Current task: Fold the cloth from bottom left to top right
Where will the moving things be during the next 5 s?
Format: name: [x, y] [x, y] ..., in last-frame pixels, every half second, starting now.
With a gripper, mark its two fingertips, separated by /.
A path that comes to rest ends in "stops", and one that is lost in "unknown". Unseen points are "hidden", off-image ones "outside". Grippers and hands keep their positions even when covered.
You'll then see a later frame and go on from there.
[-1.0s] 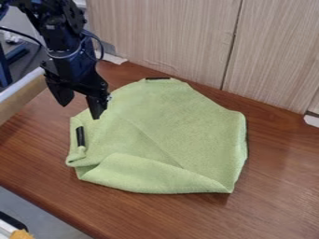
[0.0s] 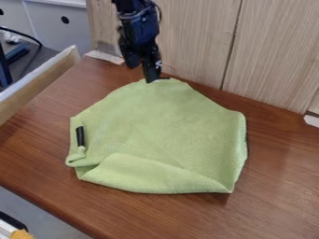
green cloth: [159, 139] [159, 139] [159, 139] [159, 134] [159, 132] [159, 131] [159, 133] [159, 143] [158, 149] [156, 152] [154, 156]
black robot gripper: [133, 67]/[152, 81] [143, 73]/[159, 86] [154, 78]/[166, 91] [159, 84]/[164, 90] [159, 84]/[162, 87] [157, 82]/[160, 85] [159, 85]/[162, 88] [169, 113]/[172, 117] [167, 141]/[171, 149] [162, 146]/[169, 164] [158, 150]/[166, 179]

